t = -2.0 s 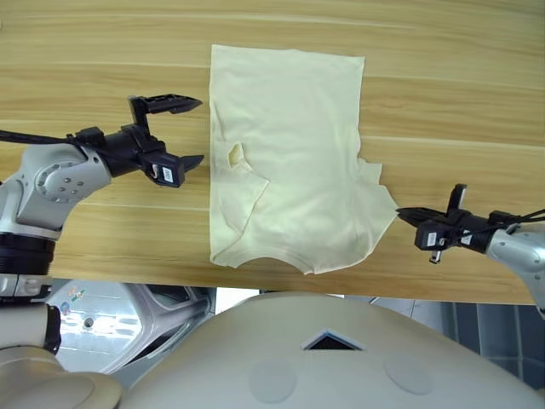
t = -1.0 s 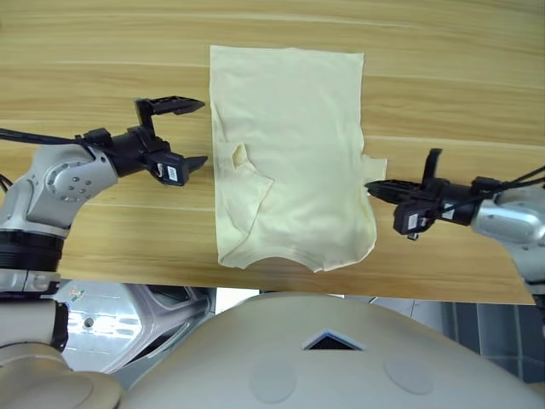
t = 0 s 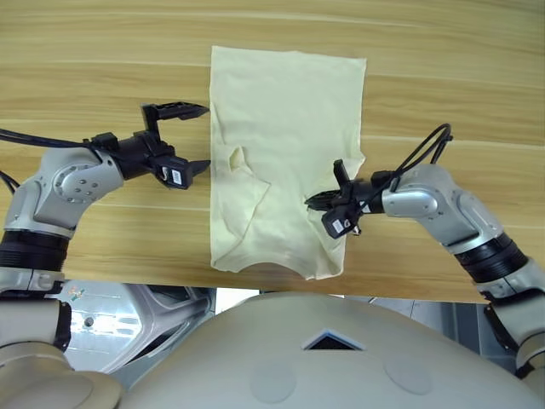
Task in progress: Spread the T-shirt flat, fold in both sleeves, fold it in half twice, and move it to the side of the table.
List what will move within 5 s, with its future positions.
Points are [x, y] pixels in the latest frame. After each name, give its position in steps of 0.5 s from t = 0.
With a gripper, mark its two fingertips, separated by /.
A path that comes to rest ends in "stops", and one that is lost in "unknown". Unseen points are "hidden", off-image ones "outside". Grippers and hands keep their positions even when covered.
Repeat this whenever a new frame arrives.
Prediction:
left gripper: [209, 109]/[211, 161] [209, 110]/[212, 161] [212, 111]/[214, 162] [219, 117]/[220, 167] [235, 123]/[236, 174] [212, 168]/[211, 215] [218, 199]/[213, 245] [224, 207]/[214, 253] [227, 217]/[217, 256] [226, 230]/[220, 252] [226, 243]/[223, 249]
right gripper: [304, 202]/[307, 205] [307, 192]/[309, 196] [295, 201]/[298, 205] [292, 203]/[295, 207] [286, 176]/[295, 197] [369, 196]/[371, 228] [391, 216]/[391, 253] [354, 229]/[357, 266] [332, 238]/[338, 270] [334, 242]/[339, 262] [335, 246]/[340, 254]

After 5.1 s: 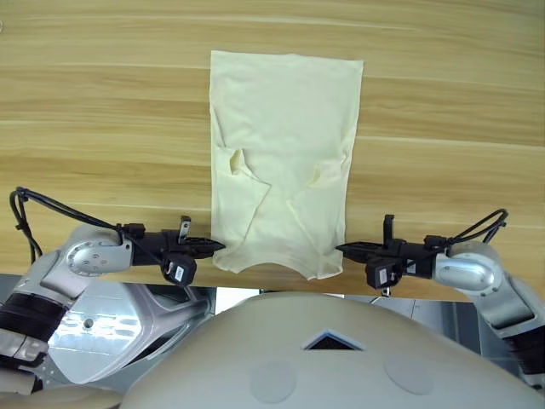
pale yellow T-shirt: [283, 161] [288, 165] [294, 170] [291, 147] [293, 133] [295, 131] [296, 131] [297, 132] [297, 132] [297, 132] [294, 135]
left gripper: [226, 245]/[224, 248] [207, 222]/[204, 226] [187, 198]/[184, 204] [197, 120]/[195, 129] [211, 74]/[211, 82] [222, 64]/[226, 75] [230, 65]/[238, 81] [237, 66]/[251, 87] [226, 13]/[262, 52] [260, 25]/[280, 60] [278, 53]/[283, 63]
right gripper: [336, 247]/[340, 252] [361, 236]/[365, 243] [386, 225]/[390, 234] [382, 153]/[383, 162] [389, 114]/[388, 122] [397, 103]/[390, 113] [400, 96]/[387, 112] [403, 90]/[383, 110] [425, 53]/[386, 87] [375, 84]/[359, 108] [359, 135]/[357, 141]

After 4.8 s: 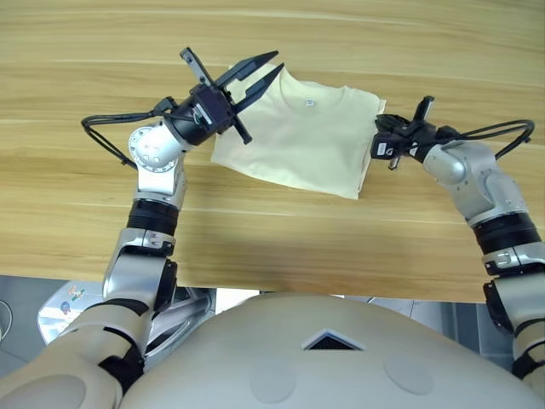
pale yellow T-shirt: [297, 132] [289, 140] [279, 147] [272, 148] [271, 148] [264, 149] [258, 152] [258, 151] [254, 147] [265, 154] [284, 164]
left gripper: [278, 51]/[284, 63] [277, 55]/[280, 63] [253, 60]/[254, 64] [193, 108]/[194, 111] [200, 153]/[200, 155] [205, 155]/[205, 158] [216, 135]/[216, 138] [251, 116]/[251, 120] [274, 117]/[274, 121] [301, 134]/[302, 137] [328, 146]/[329, 149]
right gripper: [377, 115]/[375, 122] [330, 164]/[329, 169] [292, 198]/[292, 202] [318, 130]/[318, 133] [348, 104]/[347, 108] [342, 147]/[341, 151] [312, 205]/[312, 209] [286, 240]/[286, 244] [284, 240]/[284, 243] [284, 237]/[284, 241] [284, 235]/[284, 238]

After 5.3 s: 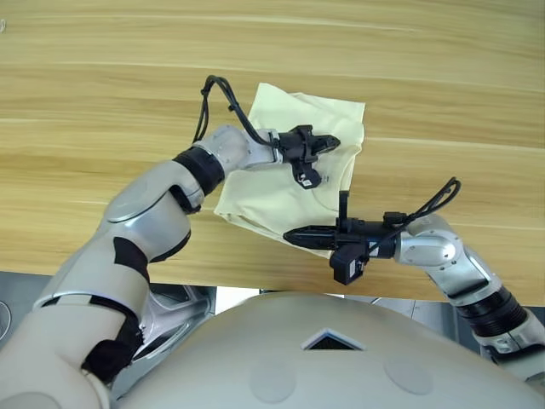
pale yellow T-shirt: [293, 168] [298, 176] [284, 187] [295, 181] [298, 184] [301, 187] stops
left gripper: [340, 141]/[340, 143] [345, 141]/[345, 145] [305, 87]/[306, 90] [278, 60]/[278, 65] [234, 104]/[235, 125] [190, 148]/[192, 185] [187, 194]/[184, 237] [230, 227]/[218, 263] [244, 231]/[231, 266] [254, 230]/[242, 264] [261, 233]/[250, 263]
right gripper: [284, 234]/[284, 238] [281, 234]/[281, 238] [294, 223]/[294, 227] [314, 214]/[315, 217] [364, 191]/[358, 209] [414, 169]/[402, 200] [422, 184]/[413, 222] [379, 229]/[381, 263] [360, 232]/[364, 266] [356, 233]/[360, 268] [354, 236]/[359, 267]

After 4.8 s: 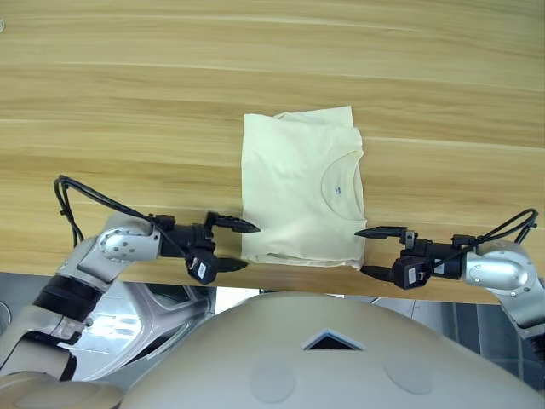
pale yellow T-shirt: [303, 188] [303, 188] [301, 188] [299, 189] [298, 194] [297, 182] [295, 170] [296, 161] [297, 152] [294, 137] [292, 134]
left gripper: [261, 230]/[249, 264] [262, 239]/[253, 262] [259, 241]/[252, 255] [255, 240]/[251, 247] [251, 226]/[247, 234] [250, 182]/[248, 190] [254, 124]/[255, 133] [246, 111]/[255, 129] [238, 99]/[255, 125] [206, 72]/[242, 105] [190, 40]/[221, 85]
right gripper: [354, 233]/[359, 268] [353, 239]/[359, 265] [358, 237]/[363, 252] [364, 231]/[369, 239] [373, 215]/[378, 224] [368, 183]/[371, 192] [358, 155]/[359, 163] [362, 138]/[355, 151] [367, 122]/[351, 139] [410, 100]/[373, 124] [405, 57]/[364, 92]

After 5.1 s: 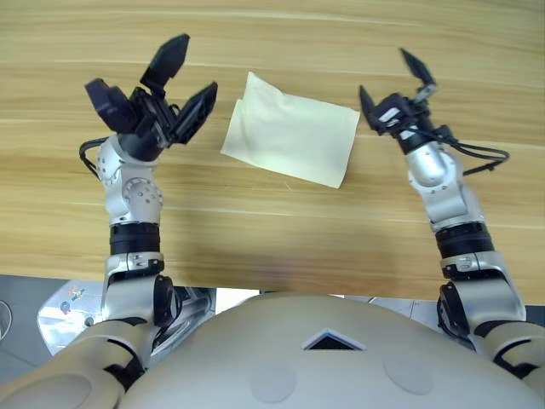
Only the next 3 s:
pale yellow T-shirt: [292, 134] [292, 134] [303, 130] [464, 125] [520, 152] stops
left gripper: [188, 34]/[216, 82] [244, 78]/[253, 101] [270, 95]/[272, 101] [262, 103]/[266, 107] [235, 103]/[239, 107] [208, 93]/[212, 95] [158, 86]/[161, 87]
right gripper: [400, 48]/[360, 85] [282, 89]/[279, 104] [297, 91]/[295, 95] [488, 107]/[485, 108] [540, 136]/[536, 138] [543, 78]/[543, 80] [360, 71]/[358, 72]

